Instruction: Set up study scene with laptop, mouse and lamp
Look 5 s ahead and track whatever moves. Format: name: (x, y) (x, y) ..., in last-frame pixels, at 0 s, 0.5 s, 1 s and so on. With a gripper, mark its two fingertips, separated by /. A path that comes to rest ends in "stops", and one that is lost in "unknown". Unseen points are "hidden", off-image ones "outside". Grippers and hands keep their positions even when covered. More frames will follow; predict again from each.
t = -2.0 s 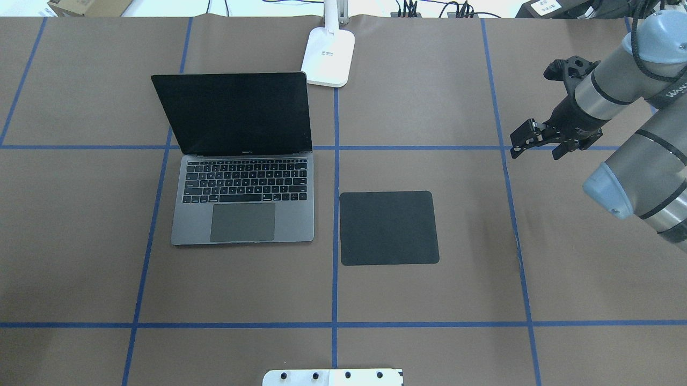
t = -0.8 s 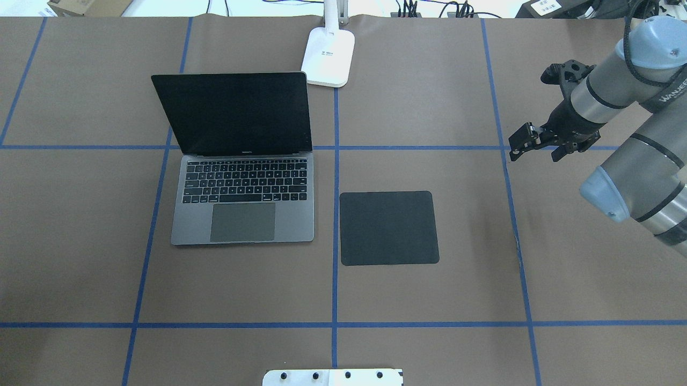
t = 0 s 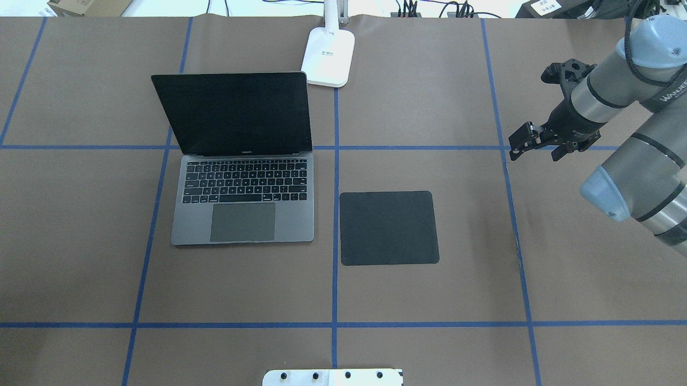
white computer mouse: hidden hidden hidden (19, 379) (116, 355) (216, 302) (301, 262) (369, 230) (385, 224) stops
robot's left gripper: outside outside outside outside (96, 351)/(127, 343) (204, 295)/(234, 285) (289, 256)/(316, 247) (355, 226)/(381, 218) (369, 219)/(395, 214) (370, 224)/(396, 221) (367, 223)/(401, 220)
robot's right gripper: (513, 157)/(551, 158) (513, 157)/(552, 158) (513, 157)/(552, 158) (512, 158)/(551, 159) (513, 159)/(552, 160) (517, 161)/(555, 162) (523, 164)/(562, 165) stops

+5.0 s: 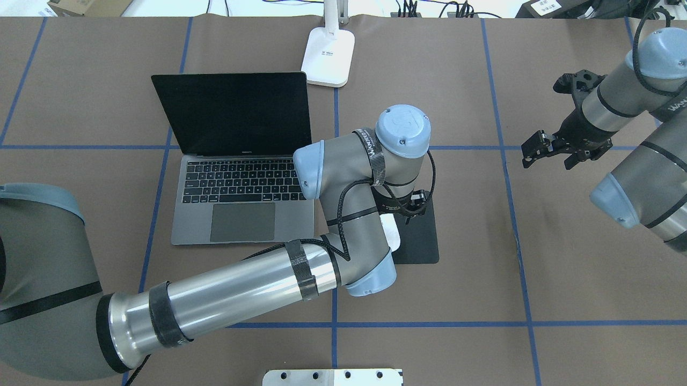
robot's left gripper: (367, 223)/(402, 220) (357, 210)/(398, 206) (276, 199)/(319, 194) (142, 202)/(186, 204) outside/(38, 164) outside outside outside stops
robot's right gripper: (526, 165)/(564, 166) (527, 163)/(566, 164) (531, 153)/(570, 153) (554, 141)/(595, 144) (593, 129)/(635, 131) (675, 137)/outside outside outside outside outside outside

